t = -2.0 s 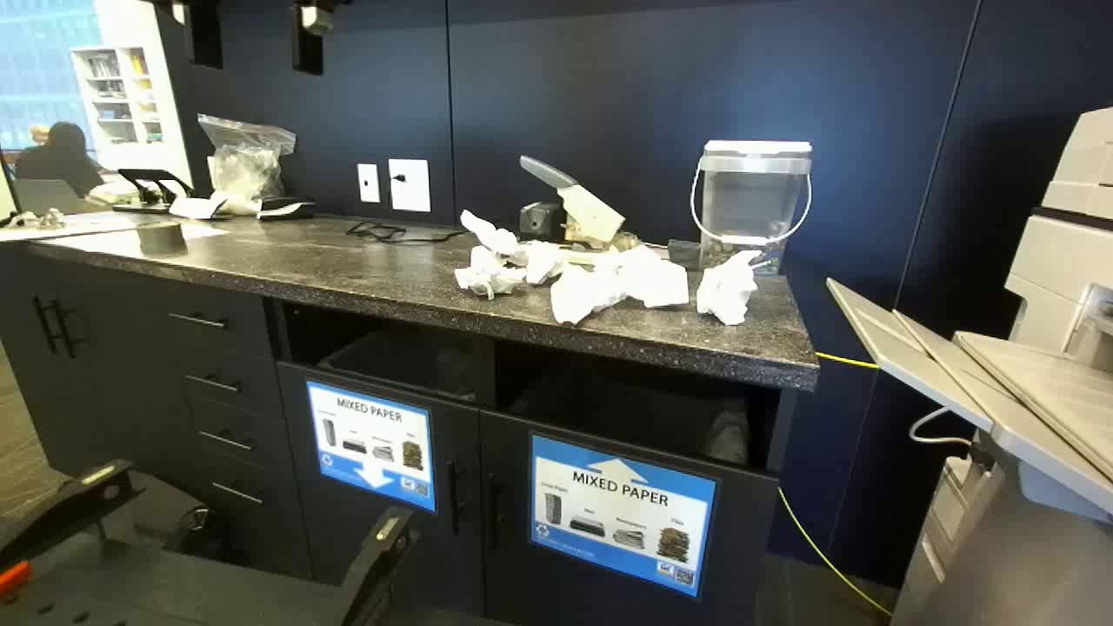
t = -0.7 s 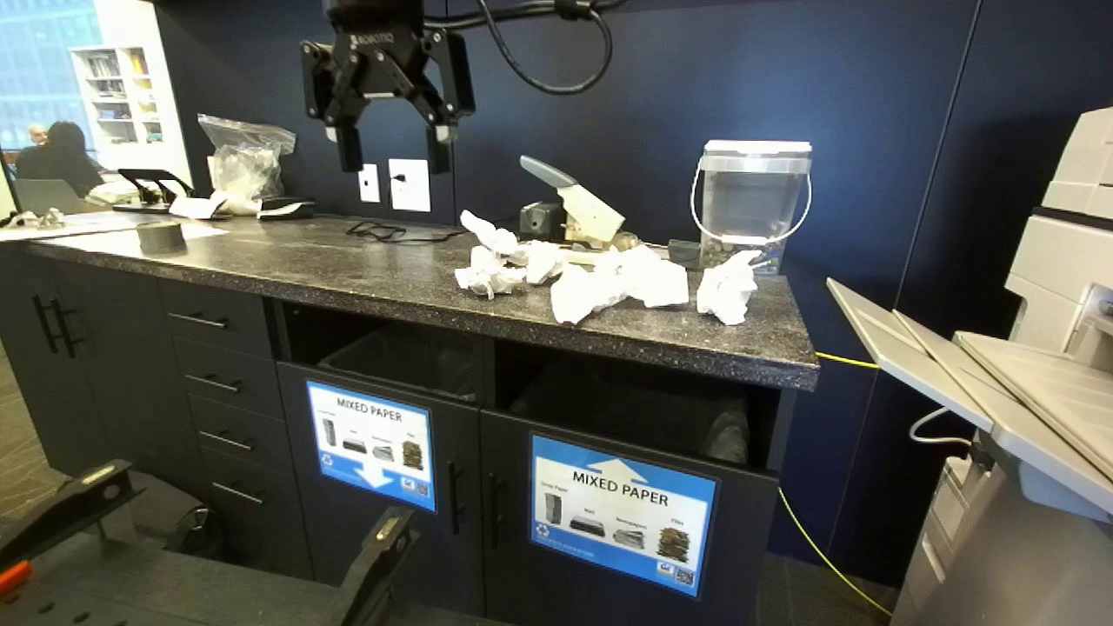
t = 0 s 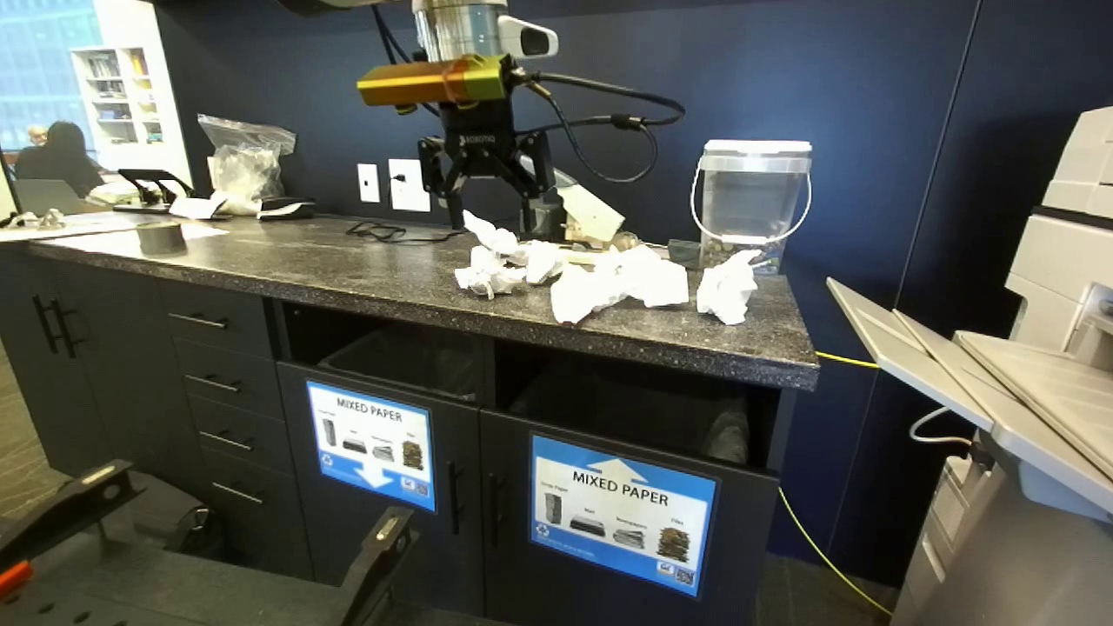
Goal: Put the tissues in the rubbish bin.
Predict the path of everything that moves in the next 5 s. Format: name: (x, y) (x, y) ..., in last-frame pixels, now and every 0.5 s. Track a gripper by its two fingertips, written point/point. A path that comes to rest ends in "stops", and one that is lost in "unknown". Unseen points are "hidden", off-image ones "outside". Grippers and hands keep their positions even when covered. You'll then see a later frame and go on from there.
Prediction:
large crumpled white tissue: (617, 283) (617, 283) (617, 283) (616, 282) (613, 277) (609, 272) (583, 274) (555, 276) (529, 285) (521, 335) (513, 386)
gripper: (530, 227)/(463, 227) (568, 260)/(508, 259) (595, 283)/(538, 282) (611, 301)/(555, 300) (602, 308)/(567, 307) (575, 309)/(567, 309) (555, 316)/(546, 316) (517, 311)/(508, 311) (469, 329)/(458, 328) (389, 384)/(376, 383) (384, 453)/(372, 452)

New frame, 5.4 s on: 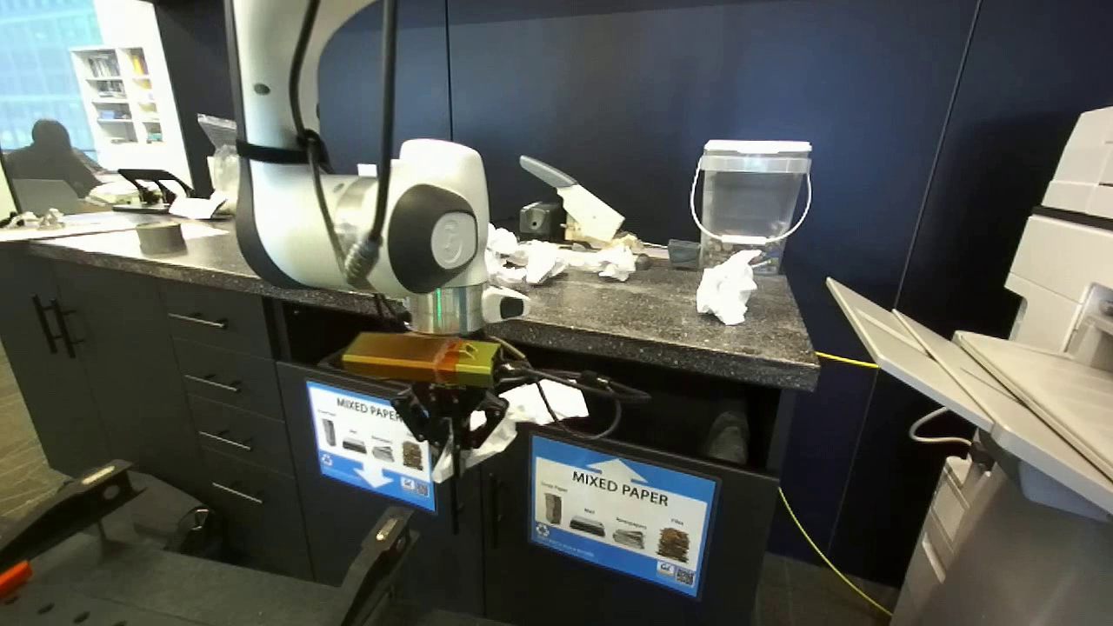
large crumpled white tissue: (506, 426) (567, 417) (600, 409) (616, 396) hidden hidden hidden hidden hidden hidden hidden
gripper: (458, 471)/(448, 470) (528, 460)/(519, 459) (571, 442)/(563, 440) (579, 410)/(572, 409) (572, 414)/(565, 413) (591, 411)/(584, 410) (596, 412)/(581, 410) (605, 411)/(563, 407) (602, 415)/(550, 414) (586, 407)/(532, 411) (558, 379)/(500, 388)

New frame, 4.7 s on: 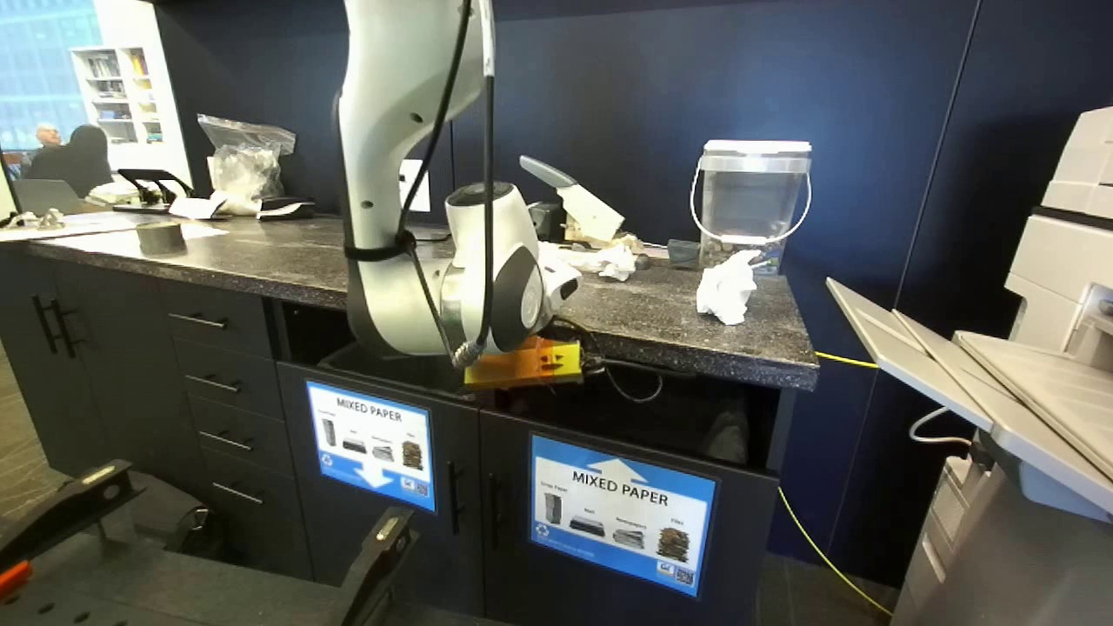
gripper: (573, 389)/(517, 395) (543, 358)/(481, 369) (517, 268)/(453, 276) (519, 238)/(460, 238) (512, 246)/(463, 239) (500, 251)/(459, 240) (502, 281)/(463, 270) (516, 299)/(479, 289) (517, 298)/(498, 293) (510, 300)/(504, 299) (510, 306)/(503, 307)

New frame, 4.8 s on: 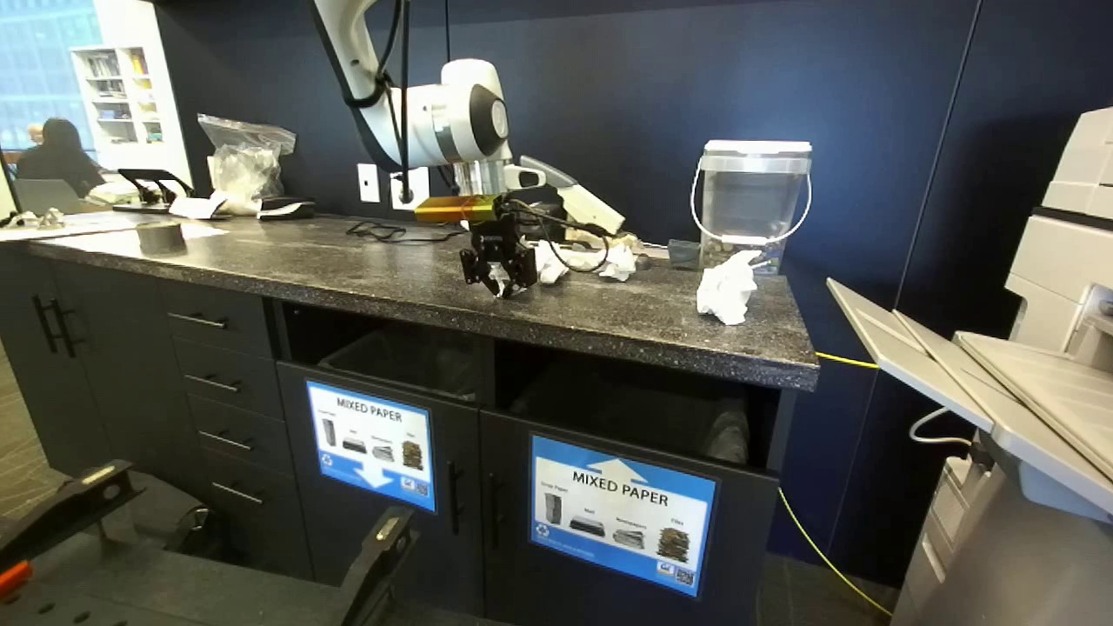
small crumpled white tissue: (499, 277) (487, 290) (475, 304) (459, 342) (462, 388) (507, 405) (550, 393) hidden hidden hidden hidden
gripper: (510, 304)/(503, 304) (506, 312)/(499, 313) (491, 332)/(482, 333) (471, 372)/(462, 372) (469, 422)/(459, 422) (508, 449)/(499, 448) (549, 440)/(542, 438) (566, 422)/(559, 420) (568, 413)/(560, 411) (568, 420)/(552, 415) (580, 419)/(538, 407)

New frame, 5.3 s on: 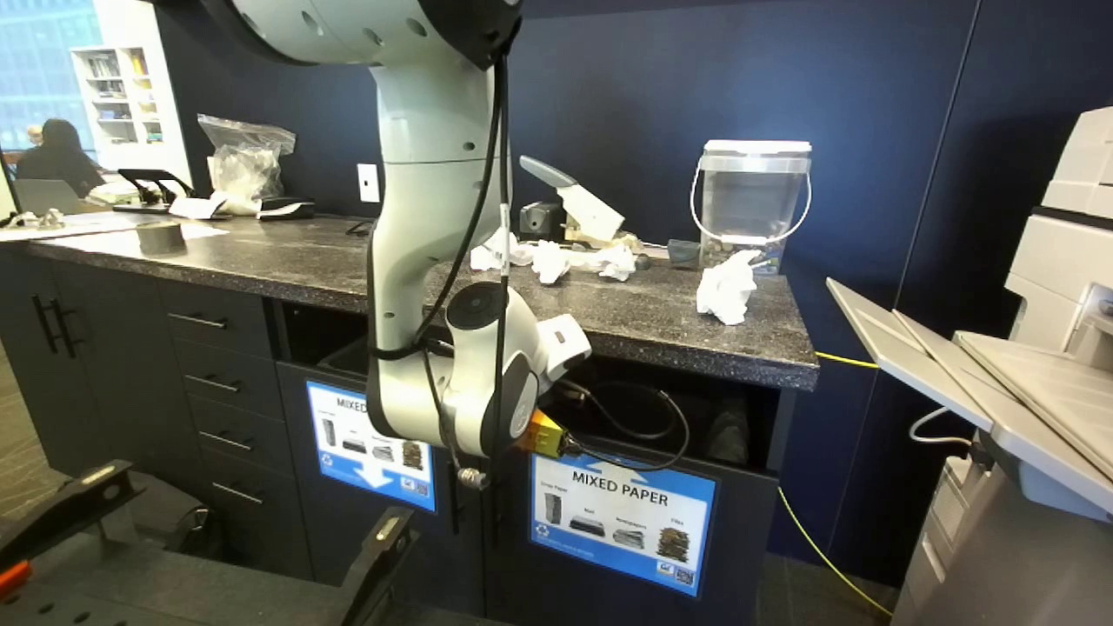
gripper: (581, 414)/(534, 403) (562, 397)/(512, 390) (541, 399)/(486, 396) (538, 327)/(478, 333) (528, 216)/(469, 223) (500, 168)/(448, 177) (507, 176)/(464, 192) (513, 192)/(482, 215) (501, 210)/(476, 235) (502, 225)/(481, 252) (505, 238)/(491, 258)

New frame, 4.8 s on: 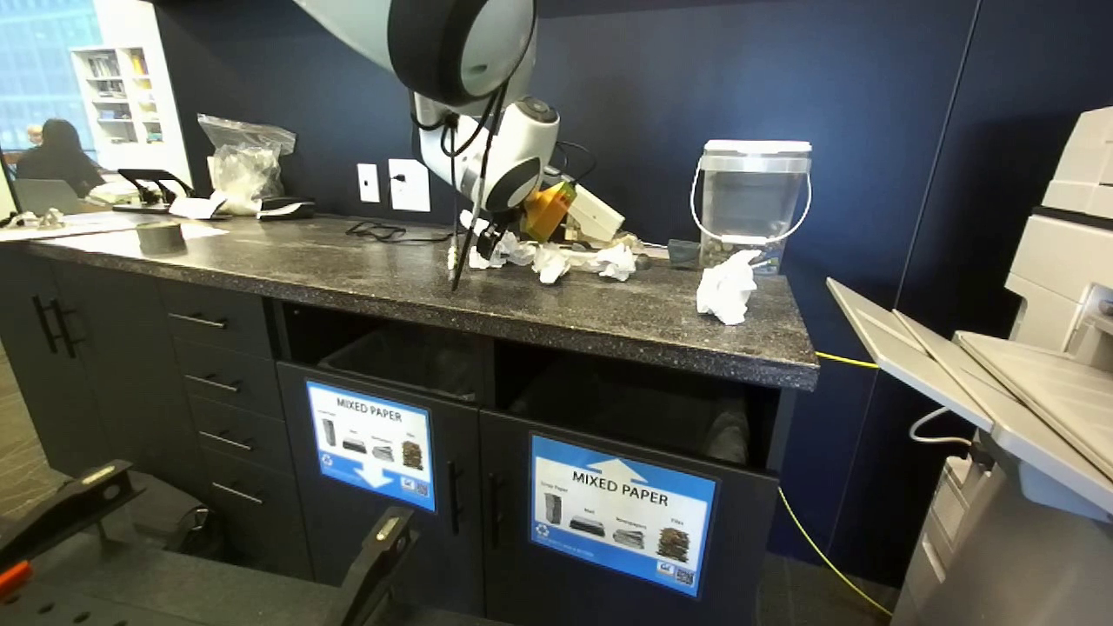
twisted crumpled white tissue: (496, 243) (499, 243) (496, 247) (482, 248) (469, 250) (474, 262) (484, 293) (504, 351) (525, 405) (544, 422) (548, 410)
gripper: (506, 232)/(487, 257) (501, 245)/(494, 255) (495, 255)/(494, 257) (473, 253)/(471, 254) (460, 250)/(458, 251) (452, 262)/(449, 263) (489, 299)/(485, 300) (507, 363)/(503, 363) (520, 399)/(516, 399) (543, 405)/(540, 405) (540, 386)/(537, 386)

